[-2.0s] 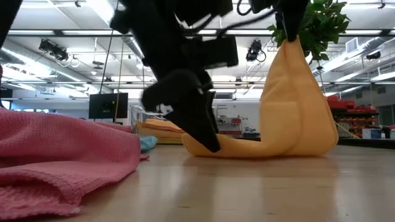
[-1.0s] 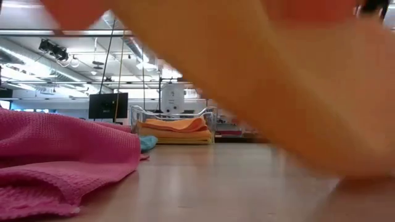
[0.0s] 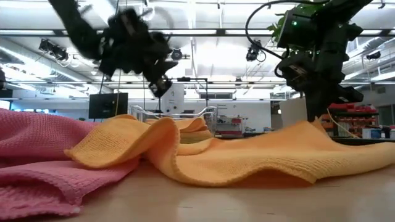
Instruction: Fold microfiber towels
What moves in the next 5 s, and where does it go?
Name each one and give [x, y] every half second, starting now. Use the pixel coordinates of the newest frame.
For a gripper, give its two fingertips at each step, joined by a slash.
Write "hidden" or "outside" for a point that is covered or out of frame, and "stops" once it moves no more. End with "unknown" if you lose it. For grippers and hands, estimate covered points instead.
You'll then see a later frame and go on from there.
orange microfiber towel: [238, 152] [238, 152] [238, 152] [238, 152] [238, 152] [238, 152] [238, 134] [238, 89] [239, 54] [251, 85] [263, 147]
robot's left gripper: [176, 64]/[171, 52] [191, 104]/[185, 99] [180, 150]/[175, 154] [197, 126]/[197, 126] [187, 133]/[183, 133] [176, 146]/[171, 153] [177, 143]/[177, 143] outside outside outside [108, 64]/[105, 63]
robot's right gripper: [312, 121]/[312, 121] [311, 121]/[311, 121] [312, 121]/[312, 121] [317, 123]/[317, 123] [318, 123]/[318, 123] [317, 123]/[317, 123] [318, 123]/[318, 123] [352, 40]/[352, 40] outside outside outside

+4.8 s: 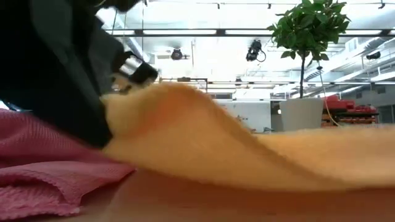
orange microfiber towel: [265, 148] [260, 145] [255, 143] [257, 146] [262, 152] [271, 157] [280, 162] [287, 165] [287, 165] [293, 167] [322, 176]
pink microfiber towel: [59, 160] [59, 160] [59, 160] [59, 160] [59, 160] [62, 159] [65, 157] [68, 156] [59, 153] [23, 140] [30, 141]
robot's left gripper: [121, 134]/[119, 133] [179, 35]/[179, 34] [168, 102]/[170, 99] [168, 110]/[173, 106] [137, 96]/[146, 87] [174, 131]/[174, 131] [218, 175]/[219, 174] outside [14, 175]/[12, 175] outside [82, 74]/[81, 73]
robot's right gripper: outside outside [356, 128]/[356, 128] [345, 131]/[345, 130] [346, 85]/[357, 92] outside outside [388, 90]/[388, 90] [318, 97]/[318, 97] [250, 146]/[251, 147] outside

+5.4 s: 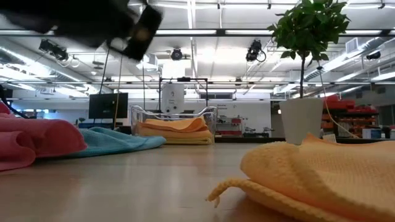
orange microfiber towel: [339, 180] [339, 180] [339, 180] [338, 180] [340, 178] [346, 176] [352, 173] [354, 173] stops
robot's left gripper: [128, 32]/[122, 28] [299, 135]/[300, 135] [293, 150]/[294, 150] [304, 215]/[305, 216] [321, 75]/[322, 73] [335, 97]/[336, 96] [338, 157]/[339, 156] [327, 173]/[328, 172] [352, 151]/[353, 151] [325, 185]/[325, 185] [328, 195]/[329, 195]
robot's right gripper: outside outside outside outside [371, 148]/[371, 148] outside outside outside outside outside outside

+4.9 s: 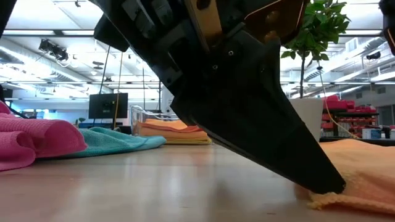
robot's left gripper: [328, 206]/[329, 207] [339, 123]/[340, 122] [318, 147]/[318, 147] [308, 192]/[308, 192] [328, 177]/[329, 176] [324, 178]/[325, 178] [291, 198]/[291, 198] [309, 147]/[309, 147] [332, 173]/[333, 173] [320, 194]/[321, 194] [305, 201]/[305, 201]

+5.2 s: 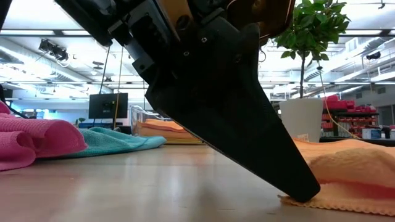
orange microfiber towel: [353, 176] [353, 176] [353, 176] [352, 176] [352, 177] [351, 178] [351, 178] [349, 177] [345, 179] [342, 183] [341, 184]
robot's left gripper: [303, 202]/[304, 202] [305, 203]/[306, 203] [302, 205]/[303, 206] [295, 211]/[296, 211] [292, 213]/[293, 213] [290, 210]/[291, 210] [290, 205]/[291, 205] [276, 209]/[276, 209] outside outside outside
robot's right gripper: outside outside outside outside outside outside outside outside outside [367, 121]/[368, 121] [352, 140]/[352, 140]

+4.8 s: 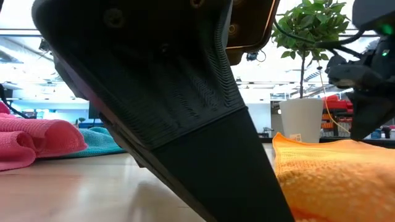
robot's left gripper: outside outside outside outside outside [265, 211]/[277, 201] outside [328, 89]/[308, 82] [325, 163]/[279, 196] [308, 185]/outside outside
robot's right gripper: [356, 139]/[356, 139] [352, 143]/[353, 143] [359, 147]/[359, 147] [361, 144]/[361, 144] [375, 151]/[375, 151] [373, 118]/[373, 118] outside outside outside outside outside

